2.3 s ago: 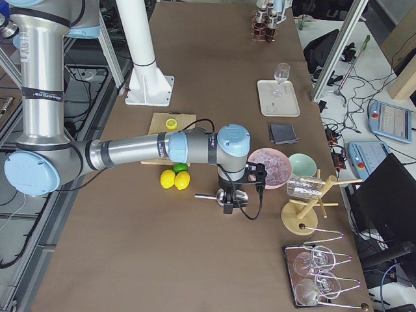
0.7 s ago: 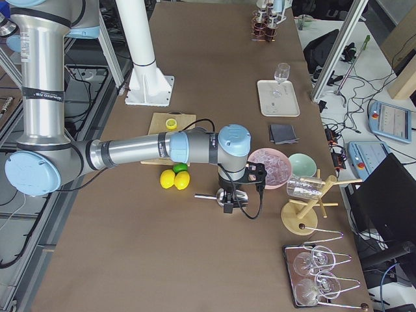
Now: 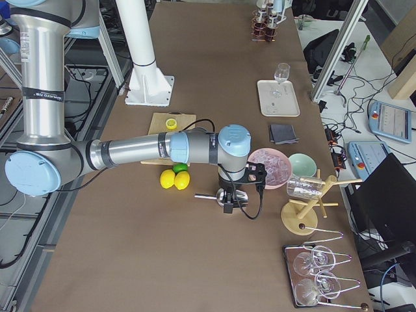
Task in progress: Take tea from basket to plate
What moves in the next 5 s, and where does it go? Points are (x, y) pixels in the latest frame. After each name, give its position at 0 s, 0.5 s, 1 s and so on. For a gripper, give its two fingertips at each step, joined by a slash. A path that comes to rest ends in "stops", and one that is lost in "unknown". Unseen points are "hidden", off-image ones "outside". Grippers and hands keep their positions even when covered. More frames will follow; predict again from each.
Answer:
copper wire basket: (263, 27) (262, 26) (261, 25) (260, 25) (261, 24) (255, 30) (245, 41) (237, 53) (229, 64) (226, 68) (222, 72)
tea bottle with white cap: (271, 25) (270, 25) (269, 25) (268, 24) (269, 23) (263, 28) (253, 40) (245, 54) (238, 67) (235, 72) (231, 76)
tea bottle with white cap: (260, 21) (259, 21) (258, 20) (257, 19) (257, 18) (251, 23) (240, 33) (231, 47) (224, 59) (220, 63) (216, 66)
tea bottle with white cap: (268, 17) (267, 16) (266, 16) (265, 15) (266, 14) (260, 18) (250, 27) (242, 39) (236, 50) (233, 54) (231, 57)
robot's left gripper: outside outside outside outside outside outside (253, 0)/(249, 0) (244, 14)/(241, 14) (234, 29)/(230, 29) (228, 35)/(224, 35) (226, 38)/(222, 38)

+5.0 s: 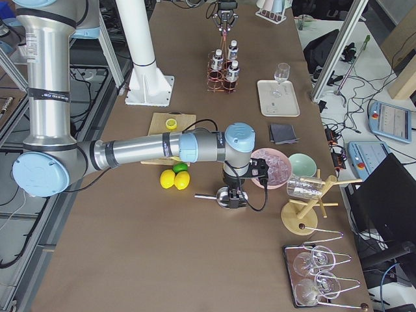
copper wire basket: (222, 72) (221, 74) (220, 76) (219, 79) stops
tea bottle with white cap: (231, 76) (230, 78) (229, 81) (228, 83) stops
tea bottle with white cap: (216, 66) (215, 69) (214, 71) (213, 73) stops
tea bottle with white cap: (231, 57) (231, 60) (230, 62) (229, 65) stops
robot's right gripper: (230, 185)/(231, 206) (244, 163)/(251, 182) (254, 111)/(265, 125) (249, 83)/(259, 95) (247, 63)/(257, 75) (241, 62)/(251, 73) (236, 62)/(245, 73) (229, 63)/(239, 73) (224, 65)/(233, 75) (227, 66)/(237, 75) (232, 68)/(241, 76)

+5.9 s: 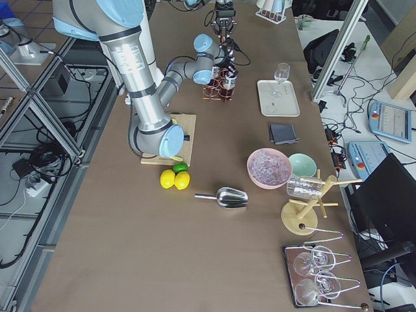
copper wire basket: (218, 80) (218, 80) (218, 80) (218, 80) (219, 80) (223, 75) (228, 69) (237, 59) (247, 46) (256, 35) (254, 28)
tea bottle with white cap: (229, 84) (229, 78) (229, 71) (238, 68) (248, 64) (263, 76) (279, 90) (283, 94) stops
tea bottle with white cap: (212, 74) (212, 74) (212, 73) (212, 73) (212, 73) (218, 68) (224, 62) (233, 51) (242, 39) (251, 27) (249, 20)
tea bottle with white cap: (228, 66) (228, 66) (228, 66) (227, 66) (227, 66) (231, 61) (237, 55) (245, 46) (254, 35) (262, 25) (260, 18)
robot's left gripper: (225, 44)/(222, 44) (226, 44)/(222, 44) (225, 44)/(222, 44) (226, 44)/(222, 44) (226, 44)/(222, 44) (231, 38)/(227, 38) (239, 29)/(235, 29) (249, 16)/(245, 17) (256, 5)/(252, 6) outside outside
robot's right gripper: (233, 69)/(237, 74) (232, 67)/(235, 71) (235, 56)/(238, 60) (245, 45)/(248, 49) (258, 46)/(262, 50) (278, 63)/(281, 67) (291, 75)/(294, 79) (293, 74)/(296, 78) (290, 77)/(293, 80) (289, 77)/(293, 82) (286, 71)/(294, 81)

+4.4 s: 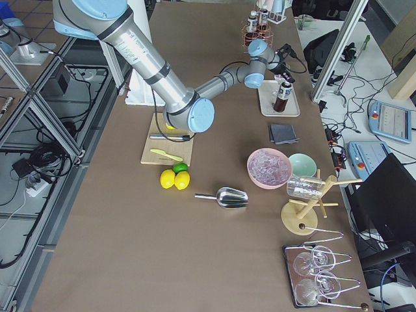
copper wire basket: (256, 36) (255, 29) (253, 21) (254, 18) (258, 20) (258, 20) (258, 21) (256, 22) (254, 22) stops
tea bottle with white cap: (251, 28) (250, 21) (248, 14) (249, 11) (253, 14) (253, 14) (253, 14) (251, 15) (250, 15) stops
tea bottle with white cap: (262, 25) (260, 19) (259, 12) (260, 9) (264, 11) (264, 11) (264, 12) (262, 12) (260, 13) stops
robot's right gripper: (289, 78)/(292, 81) (286, 72)/(294, 82) (283, 67)/(291, 77) (268, 81)/(273, 92) (253, 120)/(260, 132) (239, 160)/(245, 177) (223, 189)/(224, 211) (222, 192)/(222, 215) stops

